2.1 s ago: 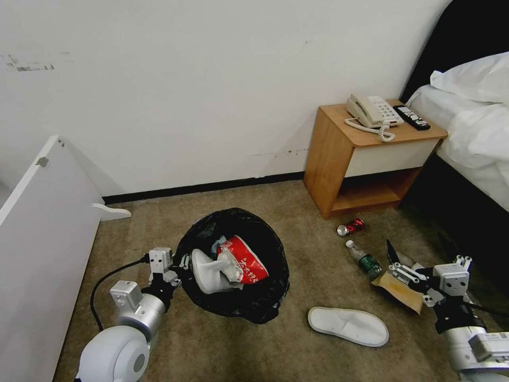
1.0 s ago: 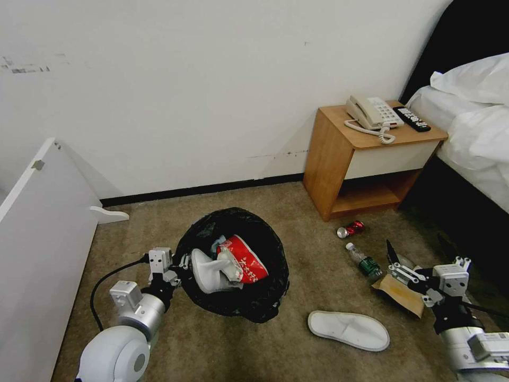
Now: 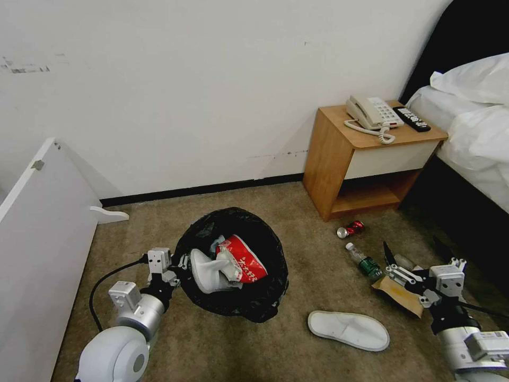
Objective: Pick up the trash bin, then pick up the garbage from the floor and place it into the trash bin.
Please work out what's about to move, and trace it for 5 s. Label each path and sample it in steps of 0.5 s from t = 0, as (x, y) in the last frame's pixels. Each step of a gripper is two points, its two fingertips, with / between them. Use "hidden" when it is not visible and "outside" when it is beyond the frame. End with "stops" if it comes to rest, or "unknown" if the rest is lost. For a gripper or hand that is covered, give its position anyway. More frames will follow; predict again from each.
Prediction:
trash bin with black liner: (232, 264) (232, 265) (233, 265) (231, 267) (229, 269) (227, 270) (225, 271) (222, 272) (218, 273) (215, 273) (213, 271)
white slipper: (349, 331) (349, 331) (352, 337) (353, 341) (354, 346) stops
brown paper box: (400, 294) (400, 294) (403, 300) (405, 305) (406, 309) stops
plastic water bottle with green label: (365, 263) (365, 263) (367, 267) (369, 270) (370, 274) stops
robot's left gripper: (192, 243)/(193, 243) (192, 243)/(193, 243) (192, 244)/(193, 244) (191, 243)/(192, 243) (190, 244)/(191, 244) (185, 251)/(186, 251) (183, 256)/(184, 256) (177, 260)/(179, 260) (175, 260)/(177, 260) (170, 261)/(171, 260) (168, 259)/(169, 258)
robot's right gripper: (435, 239)/(386, 245) (434, 240)/(384, 245) (433, 239)/(384, 245) (432, 240)/(383, 245) (422, 247)/(377, 253) (411, 262)/(377, 276) (404, 280)/(377, 299) (390, 290)/(366, 310) (378, 304)/(354, 322) (368, 324)/(345, 340) (371, 333)/(349, 350)

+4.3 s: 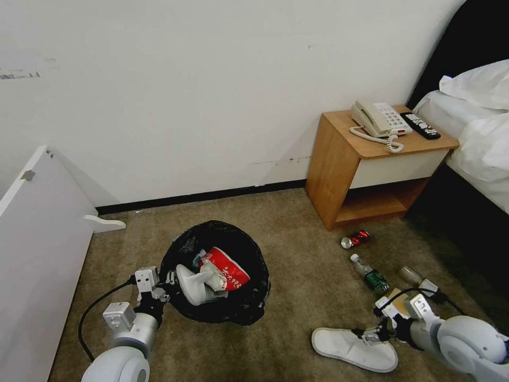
white slipper: (355, 349) (355, 349) (355, 349) (355, 349) (355, 349) (355, 349) (355, 349) (354, 349) (353, 346) (355, 343) (357, 336)
robot's right gripper: (376, 314)/(352, 331) (369, 331)/(347, 348) (373, 332)/(351, 350) (371, 333)/(349, 350) (367, 336)/(344, 353) (370, 337)/(348, 354) (369, 335)/(346, 352) (368, 336)/(345, 353) (357, 339)/(344, 349) (355, 340)/(350, 344) (356, 335)/(355, 335)

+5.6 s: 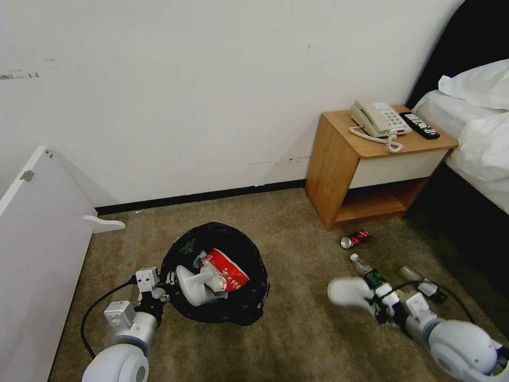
trash bin with black liner: (216, 274) (224, 284) (235, 292) (250, 299) (267, 298) (277, 288) (279, 282) (276, 277) (274, 280) (274, 287) (275, 289)
white slipper: (363, 298) (352, 232) (335, 196) (316, 193) (302, 202) (289, 213) (270, 221) (269, 237) (268, 249) (267, 255) (268, 260)
robot's left gripper: (176, 261)/(177, 261) (185, 266)/(186, 266) (197, 267)/(198, 267) (216, 269)/(217, 269) (235, 263)/(236, 264) (245, 253)/(246, 253) (244, 249)/(245, 249) (241, 246)/(243, 246) (237, 250)/(238, 250) (238, 256)/(239, 256) (240, 258)/(241, 258)
robot's right gripper: (368, 295)/(366, 296) (360, 228)/(359, 229) (348, 194)/(347, 195) (326, 192)/(324, 193) (314, 205)/(312, 207) (297, 215)/(296, 217) (281, 223)/(280, 224) (282, 241)/(281, 242) (280, 247)/(279, 249) (279, 255)/(278, 256) (280, 261)/(279, 263)

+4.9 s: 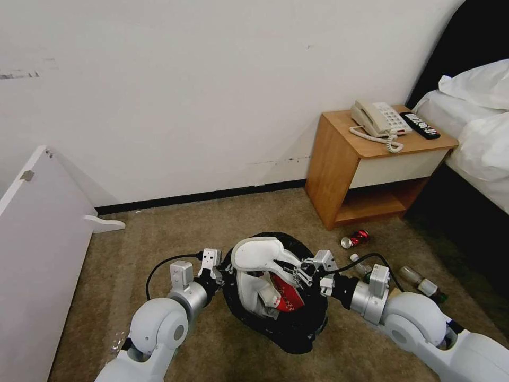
trash bin with black liner: (274, 290) (277, 286) (272, 283) (273, 289) (278, 296) (281, 300) (282, 296) (280, 294) (278, 292) (275, 290) (273, 291)
white slipper: (267, 259) (270, 266) (271, 268) (284, 266) (288, 267) (285, 269) (279, 272) (275, 274) (271, 274) (268, 275) (267, 277)
robot's left gripper: (239, 258)/(240, 258) (239, 254)/(240, 254) (235, 252)/(236, 252) (234, 256)/(235, 256) (243, 264)/(244, 264) (247, 265)/(249, 265) (248, 263)/(249, 263) (247, 262)/(248, 262) (244, 261)/(245, 261) (238, 260)/(239, 260) (237, 263)/(238, 263)
robot's right gripper: (279, 259)/(278, 260) (281, 266)/(280, 267) (283, 267)/(281, 270) (297, 265)/(295, 268) (301, 264)/(299, 267) (298, 267)/(295, 271) (296, 264)/(285, 278) (295, 260)/(280, 280) (298, 257)/(282, 278) (298, 255)/(283, 278) (300, 247)/(285, 271)

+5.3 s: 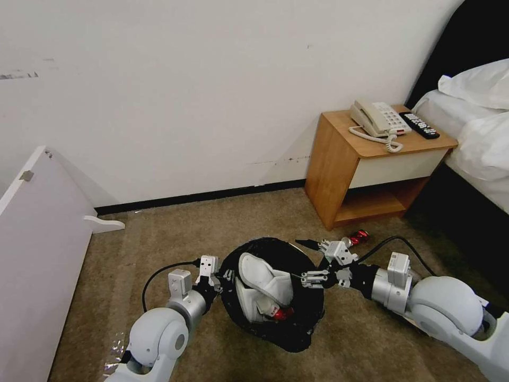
trash bin with black liner: (272, 292) (255, 291) (233, 294) (216, 301) (222, 302) (227, 298) stops
white slipper: (266, 279) (250, 279) (227, 282) (212, 288) (218, 290) (224, 287) stops
robot's left gripper: (236, 264)/(237, 264) (226, 267)/(227, 267) (193, 272)/(194, 272) (179, 276)/(180, 276) (186, 277)/(187, 277) (191, 274)/(192, 274) stops
robot's right gripper: (300, 241)/(284, 266) (309, 221)/(292, 246) (335, 212)/(314, 231) (357, 233)/(334, 249) (382, 249)/(358, 262) (407, 254)/(379, 272) (413, 268)/(388, 289) (420, 285)/(397, 307) (427, 301)/(403, 321) (425, 308)/(401, 327) (420, 311)/(396, 328)

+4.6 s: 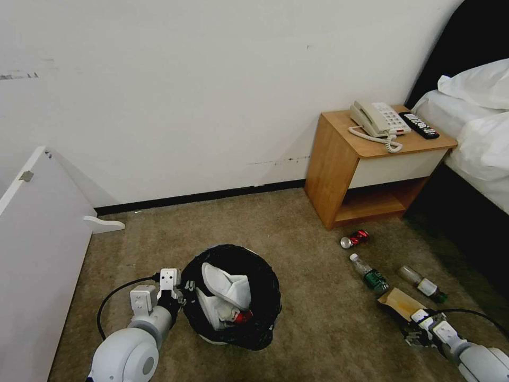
trash bin with black liner: (231, 297) (231, 297) (233, 297) (235, 298) (238, 298) (240, 299) (242, 299) (242, 299) (243, 299) (243, 301) (242, 304)
white slipper: (227, 286) (227, 286) (229, 287) (231, 288) (234, 289) (237, 289) stops
brown paper box: (407, 312) (406, 310) (407, 307) (409, 304) (410, 301) (410, 297) (413, 293) (414, 293) (410, 284) (406, 266) (398, 247)
plastic water bottle with green label: (371, 275) (370, 275) (370, 275) (370, 275) (370, 275) (369, 272) (367, 268) stops
robot's left gripper: (193, 275)/(195, 275) (193, 275)/(194, 275) (197, 276)/(198, 276) (198, 278)/(200, 278) (201, 278)/(202, 278) (203, 278)/(205, 278) stops
robot's right gripper: (425, 310)/(401, 329) (420, 311)/(395, 327) (430, 307)/(404, 323) (439, 302)/(412, 316) (445, 296)/(418, 307) (435, 292)/(423, 297) (427, 296)/(427, 296) (427, 303)/(427, 303) (426, 294)/(426, 294) (422, 271)/(422, 271) (412, 244)/(412, 244)

